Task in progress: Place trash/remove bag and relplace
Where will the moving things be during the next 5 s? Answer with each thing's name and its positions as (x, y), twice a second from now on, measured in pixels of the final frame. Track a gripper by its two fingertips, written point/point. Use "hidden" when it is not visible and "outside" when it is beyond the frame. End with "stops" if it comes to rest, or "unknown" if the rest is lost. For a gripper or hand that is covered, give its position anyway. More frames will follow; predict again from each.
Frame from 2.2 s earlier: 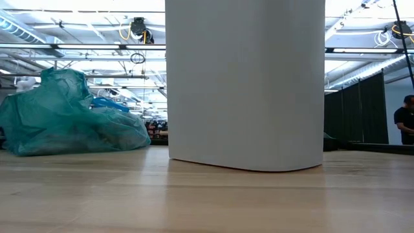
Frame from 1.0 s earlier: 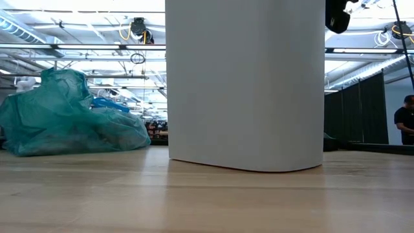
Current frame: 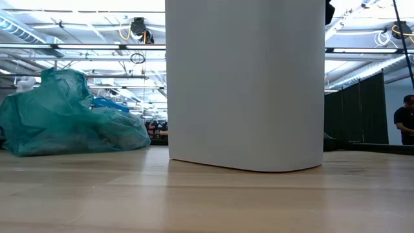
white trash bin: (245, 78) (245, 78) (245, 78) (245, 78) (250, 77) (258, 77) (266, 76) (265, 76) stops
robot's left gripper: outside outside outside (129, 15)/outside (145, 37)/(172, 17) (164, 45)/(190, 29) (170, 50)/(191, 44) (177, 66)/(193, 65) (150, 41)/(164, 36) outside outside
robot's right gripper: outside (311, 10)/(311, 21) (330, 39)/(331, 51) (327, 54)/(329, 69) (317, 51)/(318, 68) (309, 46)/(310, 64) (312, 27)/(311, 46) (316, 20)/(314, 41) (317, 27)/(316, 46) (329, 15)/(329, 27) outside

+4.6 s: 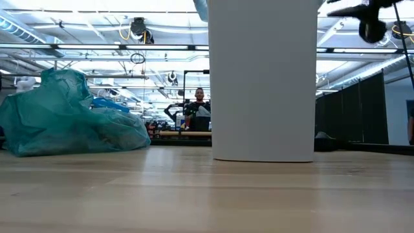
white trash bin: (263, 76) (263, 76) (263, 76) (263, 76) (263, 76) (261, 75) (252, 76) (246, 76) stops
robot's left gripper: outside outside outside outside (211, 23)/(215, 10) (211, 39)/(215, 25) (212, 43)/(215, 27) (211, 15)/outside outside outside (207, 18)/(207, 18)
robot's right gripper: (327, 6)/(327, 17) outside (271, 1)/(273, 8) (262, 8)/(265, 15) (261, 31)/(264, 37) (263, 35)/(265, 40) (259, 29)/(261, 35) (254, 15)/(255, 22) (250, 8)/(251, 16) (265, 1)/(265, 3) (272, 17)/(272, 17)

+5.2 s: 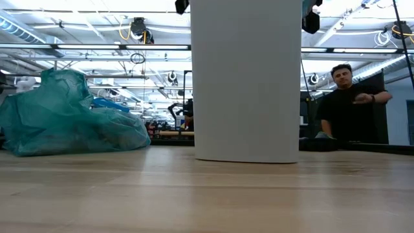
white trash bin: (246, 76) (246, 76) (246, 76) (247, 76) (248, 76) (250, 76) (255, 77) (259, 77) stops
translucent bin liner with trash: (252, 16) (252, 16) (252, 16) (253, 16) (255, 16) (257, 16) (259, 16) stops
robot's left gripper: outside (222, 9)/(222, 9) (215, 26)/(215, 26) (213, 37)/(213, 37) (211, 38)/(211, 38) (211, 34)/(211, 34) (210, 26)/(210, 26) (209, 26)/(209, 26) (201, 11)/(201, 11) outside outside
robot's right gripper: (271, 17)/(271, 17) (271, 17)/(271, 17) (271, 18)/(271, 18) (279, 33)/(279, 33) (294, 22)/(294, 22) (298, 27)/(298, 27) (294, 32)/(294, 32) (293, 38)/(293, 38) (297, 7)/(297, 7) outside outside

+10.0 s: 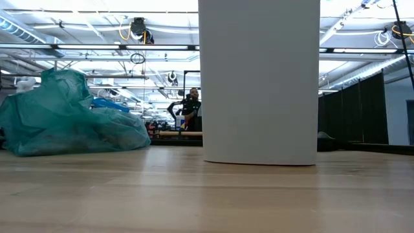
white trash bin: (259, 77) (259, 77) (259, 77) (259, 77) (259, 77) (252, 76) (245, 76) (238, 76) (234, 76) stops

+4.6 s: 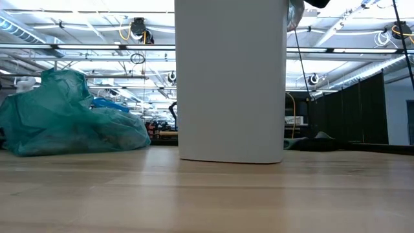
robot's left gripper: outside outside outside outside outside outside outside outside (206, 0)/outside (209, 24)/(217, 16) (206, 28)/(206, 27)

